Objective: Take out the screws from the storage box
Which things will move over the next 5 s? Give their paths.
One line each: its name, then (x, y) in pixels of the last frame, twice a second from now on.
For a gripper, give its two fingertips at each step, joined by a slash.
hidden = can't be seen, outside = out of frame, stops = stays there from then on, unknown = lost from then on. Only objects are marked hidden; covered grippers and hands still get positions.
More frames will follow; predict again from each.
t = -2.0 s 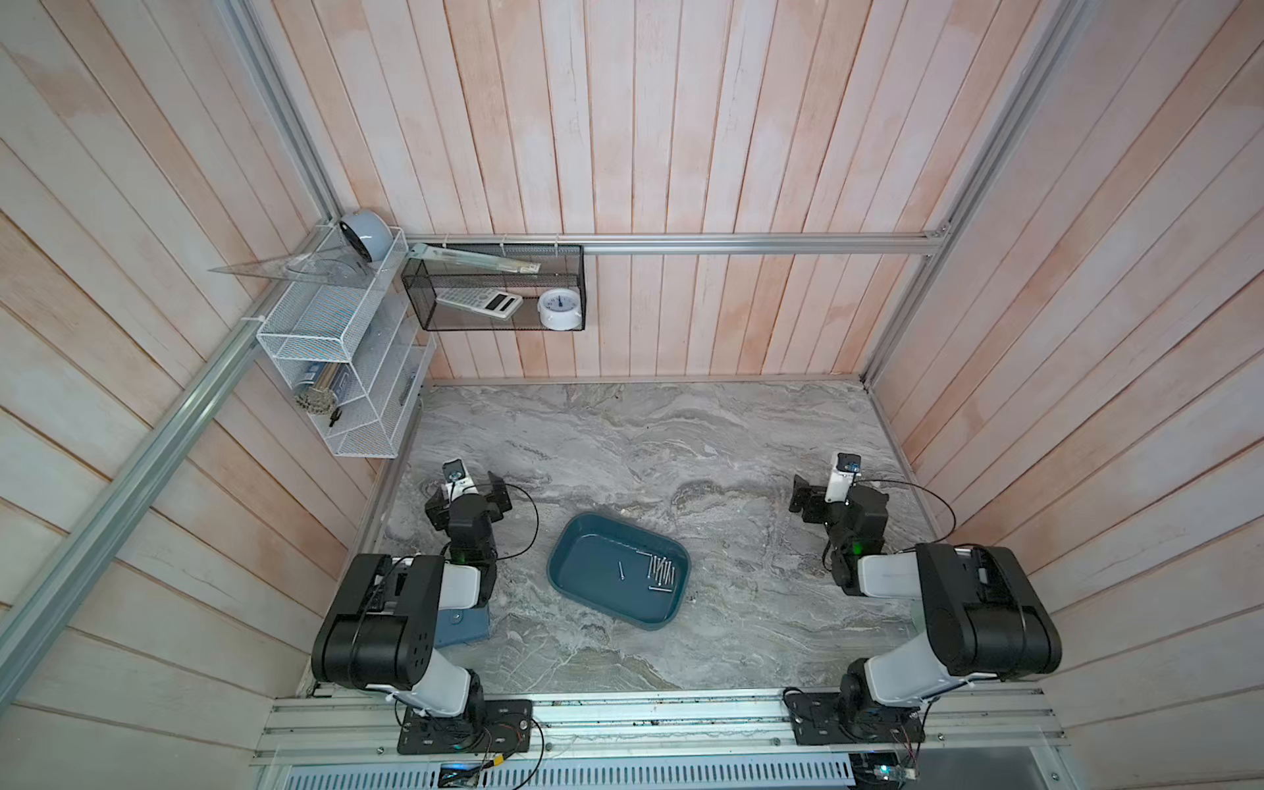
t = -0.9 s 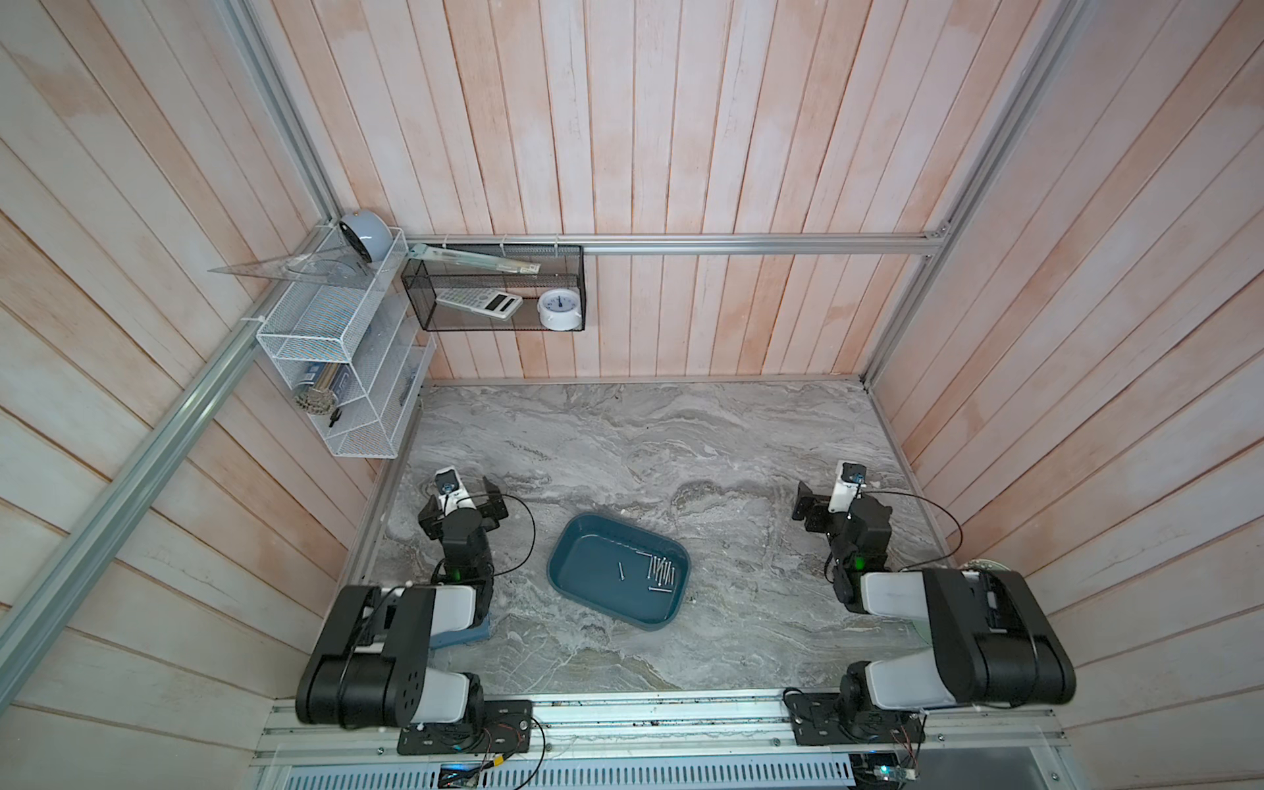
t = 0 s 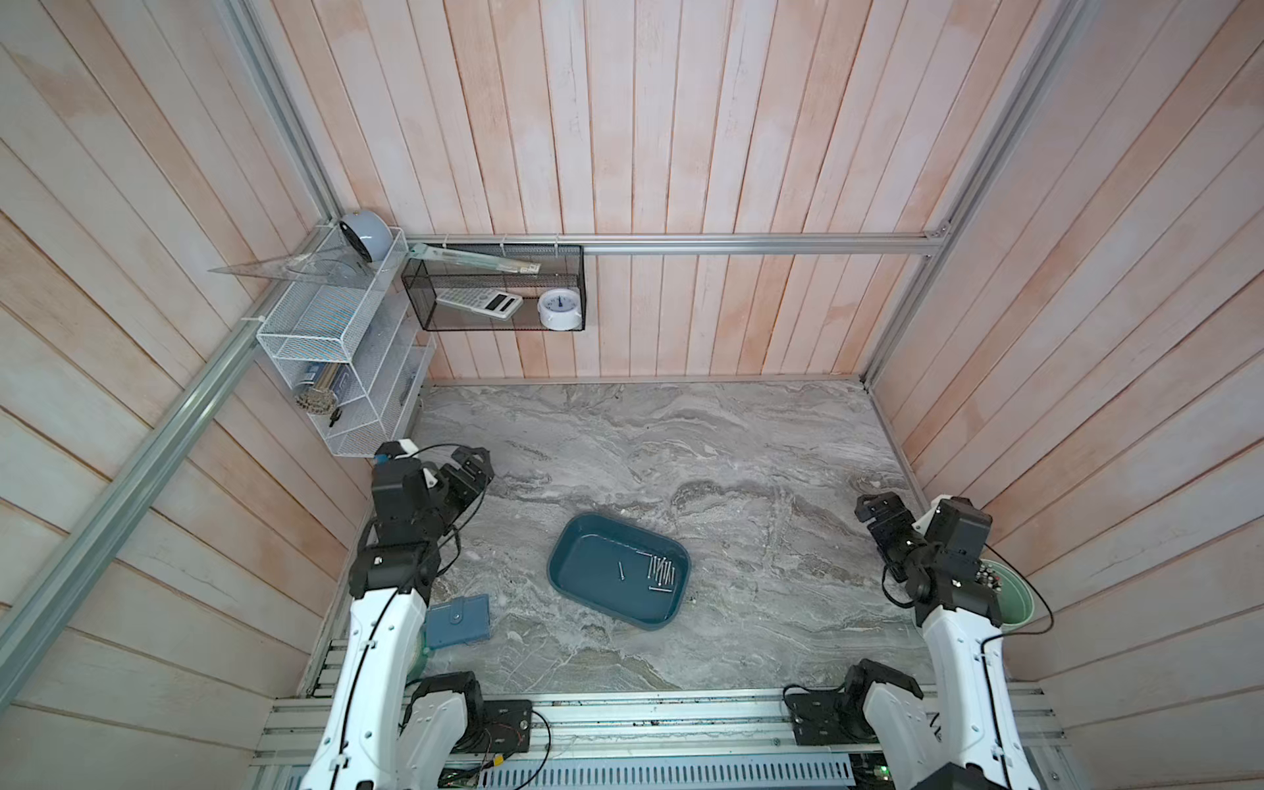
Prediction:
teal storage box: (618, 569) (618, 569) (618, 569) (618, 569) (613, 569) (598, 565) stops
small silver screw: (652, 569) (652, 569) (652, 569) (652, 569) (649, 569) (630, 559) (619, 552) (615, 552) (614, 553) (614, 553) hidden
small silver screw: (656, 567) (656, 567) (656, 567) (656, 567) (652, 567) (634, 557) (621, 549) (618, 547) hidden hidden hidden
small silver screw: (660, 573) (660, 573) (660, 573) (660, 573) (656, 573) (638, 565) (628, 555) stops
small silver screw: (664, 567) (664, 567) (664, 567) (664, 567) (660, 567) (642, 559) (630, 549) (628, 547) hidden hidden hidden
robot's left gripper: (454, 487)/(486, 452) (500, 493)/(547, 479) (530, 510)/(577, 503) (537, 521)/(586, 519) (528, 528)/(576, 524) (513, 529)/(560, 525) (508, 528)/(551, 525) (499, 517)/(542, 513) (494, 510)/(538, 505) (482, 503)/(527, 496) (476, 501)/(523, 494)
robot's right gripper: (861, 498)/(885, 539) (834, 485)/(856, 520) (664, 549)/(700, 547) (684, 558)/(711, 564) (670, 552)/(690, 556) (646, 534)/(665, 535) (628, 528)/(648, 525) (636, 511)/(656, 504) (611, 559)/(621, 555) (603, 547)/(611, 545) (605, 550)/(614, 548)

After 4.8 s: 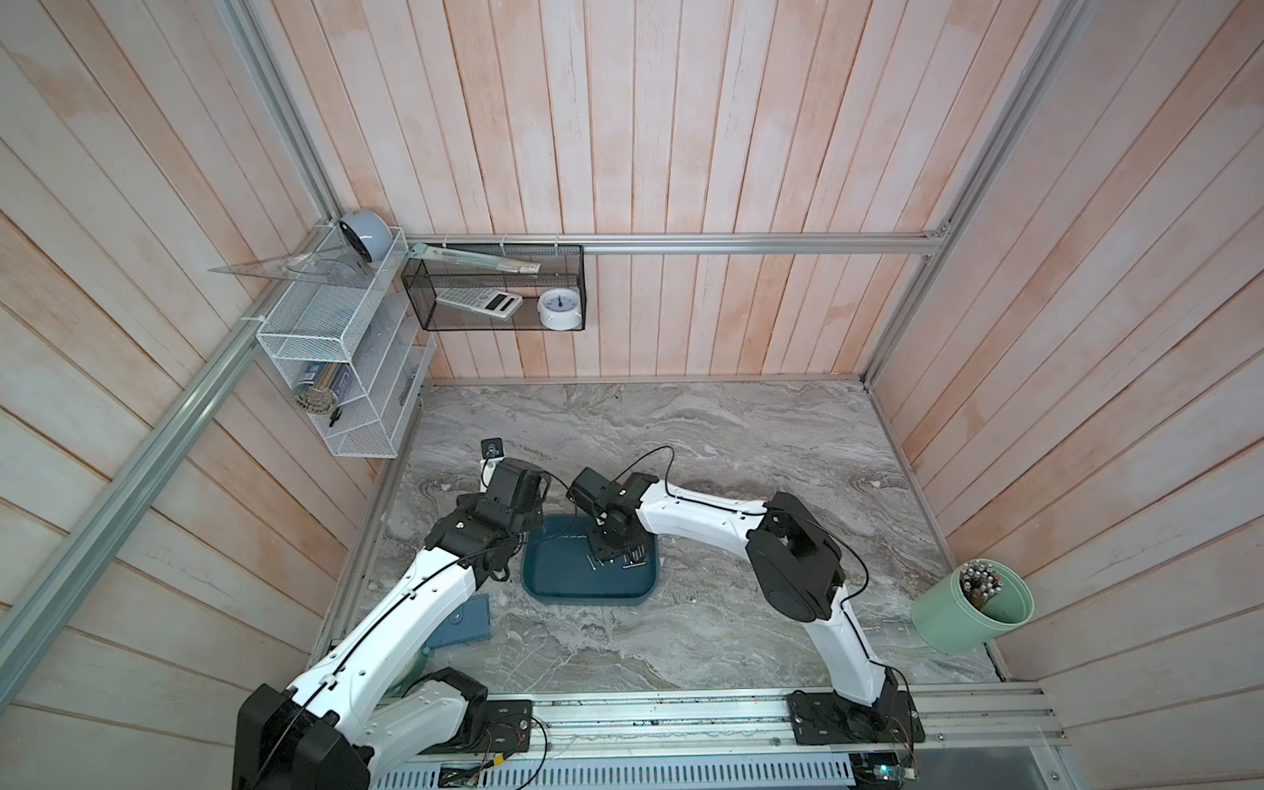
small silver screw: hidden hidden hidden (610, 543) (662, 536) (702, 542) stops
robot's left gripper: (478, 502)/(525, 494) (476, 501)/(522, 493) (475, 501)/(522, 493) (478, 499)/(525, 491) (493, 501)/(541, 495) (510, 510)/(556, 506) (511, 511)/(557, 507) (509, 510)/(555, 507) (493, 508)/(544, 503) (476, 500)/(530, 491) (476, 500)/(530, 491)
robot's right gripper: (605, 551)/(614, 548) (606, 553)/(614, 551) (609, 552)/(612, 551) (607, 534)/(610, 533) (656, 516)/(660, 516) (713, 527)/(717, 527) (706, 547)/(709, 547) (705, 538)/(717, 538) (661, 525)/(671, 524) (611, 547)/(616, 545) (615, 545)/(620, 543)

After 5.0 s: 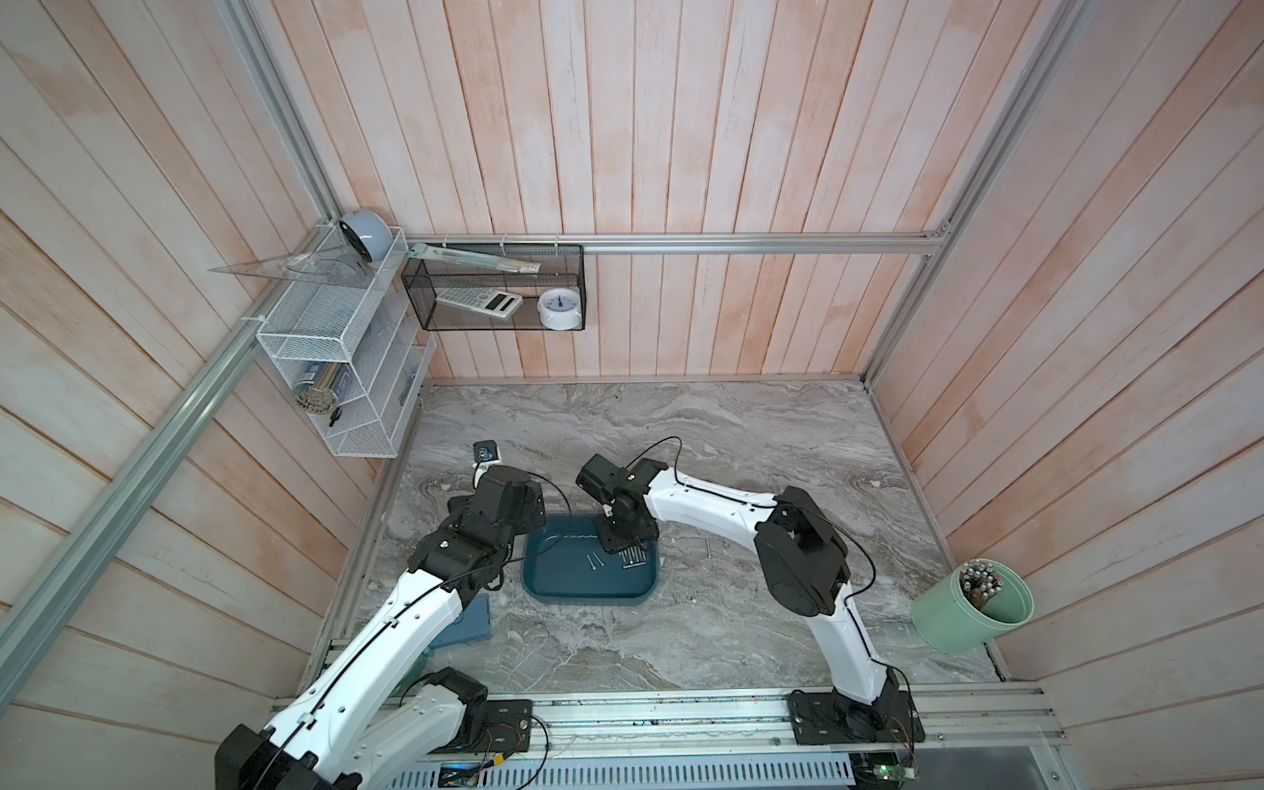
small silver screw: hidden hidden hidden hidden (608, 541) (665, 539) (687, 535) (683, 546) stops
robot's right gripper: (615, 545)/(620, 543) (613, 550)/(618, 548) (610, 551)/(616, 548) (610, 550)/(614, 549) (603, 529)/(607, 528) (684, 513)/(688, 513) (693, 525)/(697, 525) (689, 542)/(693, 541) (690, 550)/(698, 548) (689, 525)/(700, 524) (616, 533)/(626, 529)

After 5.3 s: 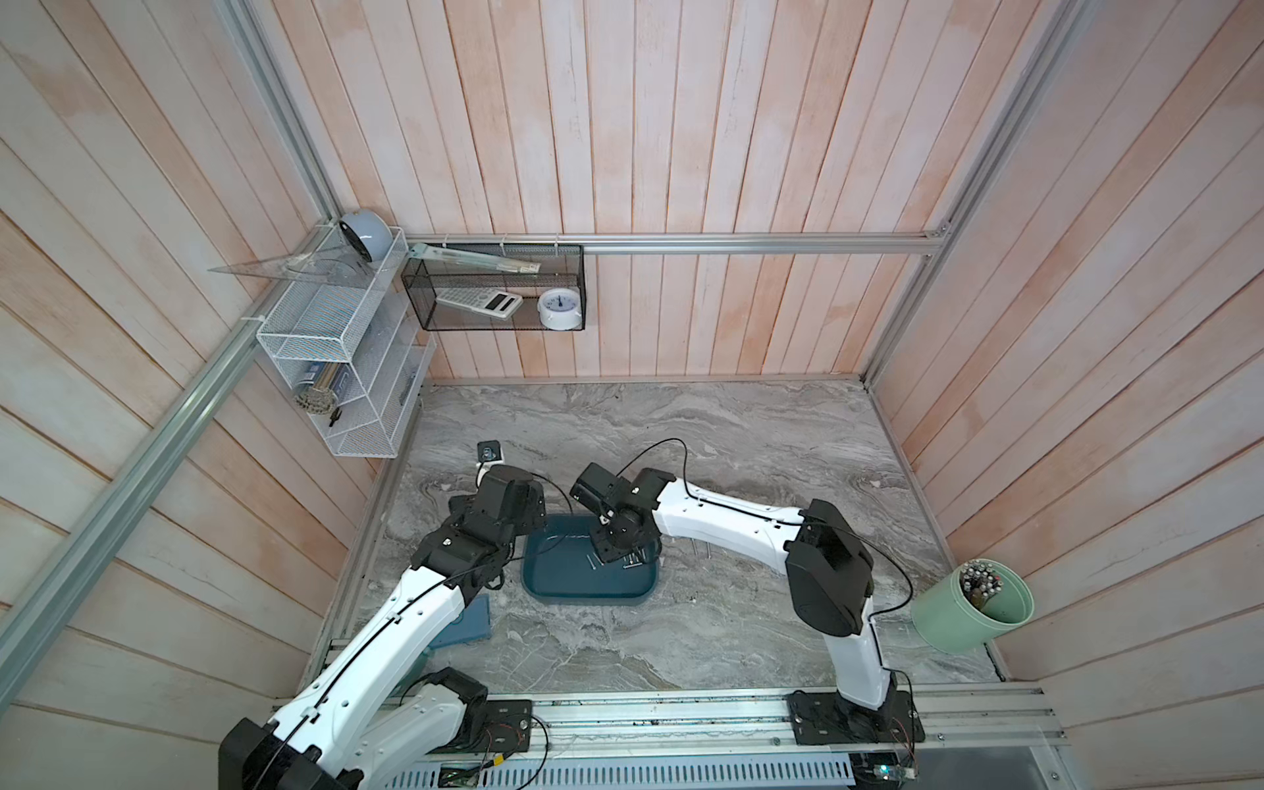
small silver screw: (626, 553) hidden hidden hidden hidden (622, 543) (668, 525) (691, 540) (689, 548) stops
robot's right gripper: (608, 549)/(616, 546) (615, 552)/(622, 548) (617, 553)/(624, 550) (615, 554)/(621, 551) (615, 552)/(619, 550) (613, 538)/(616, 536) (673, 510)/(677, 509) (699, 527)/(703, 526) (698, 540)/(702, 540) (697, 547)/(704, 545) (698, 529)/(706, 528)

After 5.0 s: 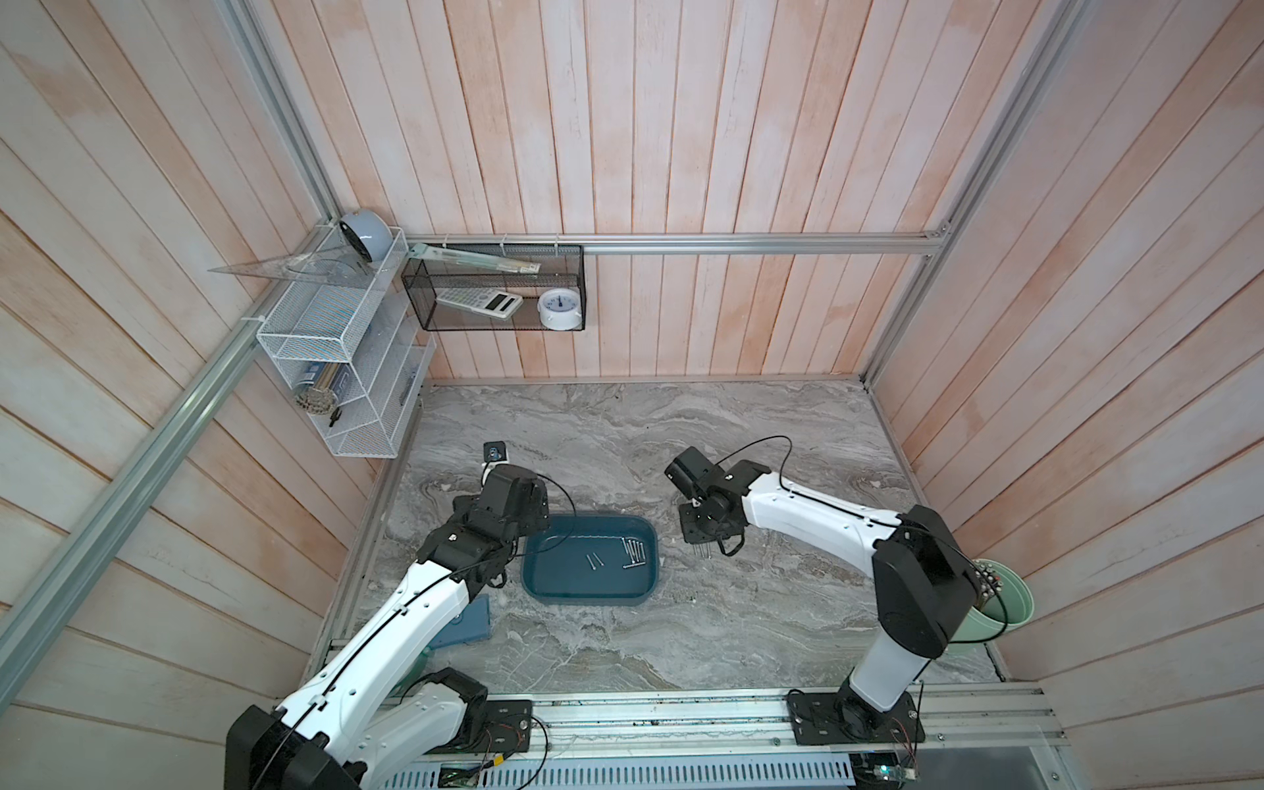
robot's right gripper: (698, 531)/(706, 530) (611, 522)/(620, 519) (619, 537)/(627, 534) (623, 550)/(629, 548) (623, 551)/(628, 549) (619, 550)/(625, 547) (617, 548)/(621, 547) (615, 551)/(618, 550) (612, 555)/(620, 551) (613, 554)/(618, 551) (616, 543)/(620, 542)

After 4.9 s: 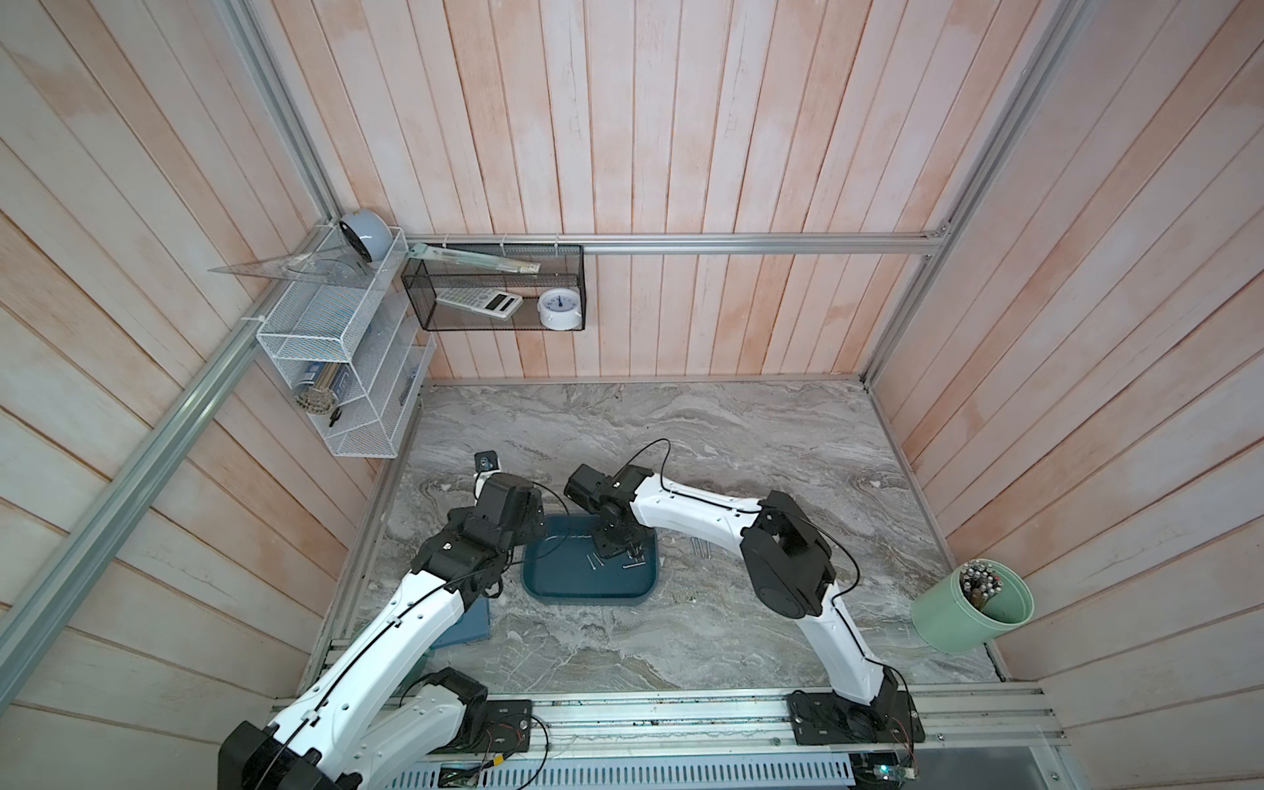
small silver screw: hidden (615, 542) (663, 531) (693, 534) (690, 548) stops
robot's right gripper: (617, 546)/(621, 544) (615, 529)/(619, 528) (683, 517)/(688, 517) (697, 529)/(702, 529) (698, 545)/(703, 544) (694, 550)/(702, 549) (689, 535)/(698, 534) (610, 538)/(619, 535) (617, 552)/(625, 548) stops

